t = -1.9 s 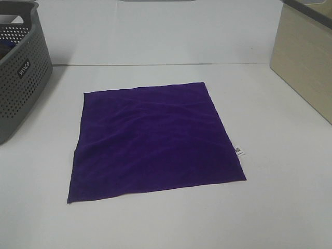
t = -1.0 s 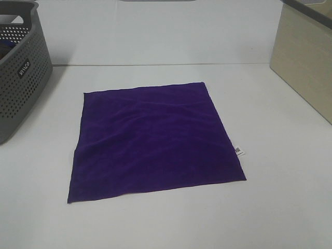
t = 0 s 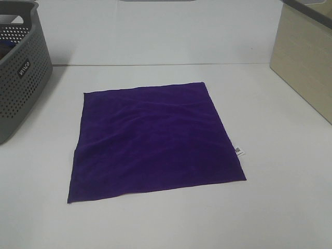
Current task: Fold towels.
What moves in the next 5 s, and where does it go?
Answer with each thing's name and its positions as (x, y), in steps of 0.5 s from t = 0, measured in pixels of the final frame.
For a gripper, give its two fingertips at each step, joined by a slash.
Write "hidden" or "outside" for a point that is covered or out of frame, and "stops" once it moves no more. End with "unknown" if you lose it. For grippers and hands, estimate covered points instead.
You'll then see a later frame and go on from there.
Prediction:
left gripper: outside outside outside outside outside (49, 153)/(7, 166) (68, 167)/(32, 182) (78, 169)/(45, 185) (80, 167)/(48, 185) (87, 163)/(56, 183) (132, 163)/(102, 174)
right gripper: outside outside outside outside outside (250, 141)/(275, 154) (242, 133)/(264, 146) (241, 143)/(262, 158) (241, 144)/(262, 160) (235, 147)/(259, 161) (205, 153)/(231, 154)

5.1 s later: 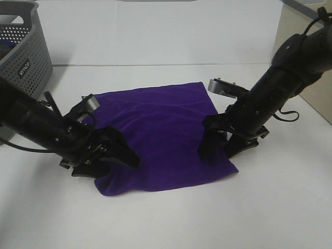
purple towel: (157, 139) (157, 137) (158, 141) (152, 132) (146, 111) (144, 102) (145, 104) stops
left gripper: (139, 163)/(108, 172) (129, 170)/(123, 175) (128, 175)/(122, 180) (108, 155)/(103, 160) (99, 106)/(94, 110) (102, 84)/(96, 87) (106, 93)/(100, 96) (112, 92)/(80, 96) (95, 104)/(58, 104) (83, 111)/(45, 109) (83, 104)/(48, 110)
right gripper: (201, 154)/(228, 154) (202, 161)/(207, 163) (204, 167)/(209, 169) (202, 138)/(206, 141) (193, 97)/(198, 99) (186, 83)/(191, 85) (186, 86)/(191, 88) (199, 83)/(229, 78) (209, 61)/(244, 55) (224, 50)/(264, 45) (249, 67)/(296, 62)

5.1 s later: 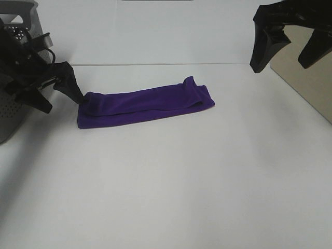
purple towel: (146, 105) (146, 105) (146, 105) (148, 105) (150, 104) (140, 105) (147, 99) (162, 100) (171, 101) stops
left gripper: (83, 102)/(49, 110) (86, 104)/(56, 113) (96, 100)/(69, 114) (108, 103)/(82, 113) (107, 109)/(98, 113) (92, 104)/(87, 107) (119, 77)/(114, 80) (164, 91)/(159, 94) (184, 90)/(178, 92) (203, 73)/(176, 79) (156, 57)/(129, 57)
right gripper: (256, 71)/(304, 66) (255, 73)/(303, 69) (254, 73)/(302, 69) (254, 73)/(302, 70) (253, 73)/(301, 70) (253, 73)/(301, 70) (253, 74)/(300, 69) (259, 60)/(307, 56) (264, 50)/(312, 46) (262, 50)/(308, 46) (238, 54)/(278, 47)

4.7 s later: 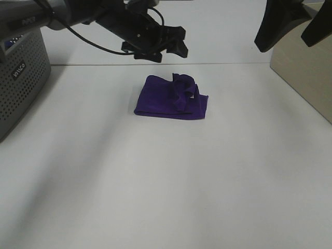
purple towel: (171, 99) (171, 99) (171, 99) (171, 99) (173, 100) (180, 98) (188, 97) (193, 95) (193, 96) (194, 96) (198, 95)
left gripper: (185, 55)/(159, 61) (131, 59)/(103, 55) (76, 41)/(44, 36) (70, 36)/(38, 32) stops
right gripper: (261, 50)/(308, 45) (217, 57)/(252, 49) (176, 59)/(204, 50) (155, 85)/(177, 83) (169, 104)/(175, 105) (186, 96)/(190, 98) (203, 84)/(207, 86) (204, 62)/(208, 65) (202, 80)/(206, 83) (202, 88)/(206, 91) (195, 50)/(199, 54)

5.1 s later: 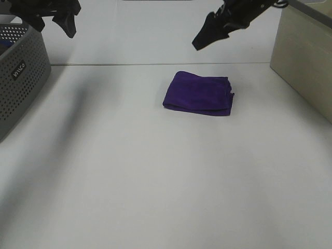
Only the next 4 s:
left gripper: (72, 37)/(40, 31) (59, 12)/(20, 5) outside outside outside outside outside outside outside
right gripper: (194, 45)/(198, 49) (279, 6)/(320, 4) outside outside outside outside outside outside outside

